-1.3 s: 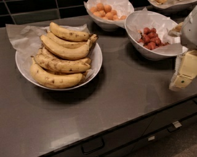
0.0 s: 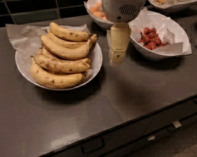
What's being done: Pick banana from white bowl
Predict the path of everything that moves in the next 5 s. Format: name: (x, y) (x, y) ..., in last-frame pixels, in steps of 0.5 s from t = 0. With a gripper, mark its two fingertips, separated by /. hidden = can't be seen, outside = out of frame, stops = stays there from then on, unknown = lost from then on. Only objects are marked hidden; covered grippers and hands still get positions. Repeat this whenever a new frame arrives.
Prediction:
robot gripper with yellow fingers: (115, 65)/(113, 20) (112, 57)/(110, 17) (105, 49)/(98, 11) (95, 43)/(84, 6) (88, 43)/(76, 7) (83, 43)/(73, 10) (80, 43)/(73, 14) (79, 44)/(72, 16) (77, 44)/(71, 19) (76, 43)/(71, 26) (76, 43)/(71, 29)

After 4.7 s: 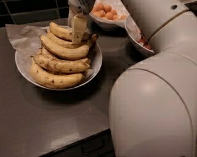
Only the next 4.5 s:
yellow banana: (69, 33) (67, 31) (65, 29) (63, 29) (62, 28) (61, 27) (57, 29) (51, 29) (42, 28) (43, 31)
robot gripper with yellow fingers: (76, 43)/(71, 28) (74, 38)/(70, 27) (71, 35)/(68, 26) (70, 35)/(66, 26) (68, 34)/(65, 25) (64, 34)/(61, 25) (58, 36)/(56, 26) (52, 37)/(49, 26) (44, 36)/(40, 25) (45, 40)/(41, 27)

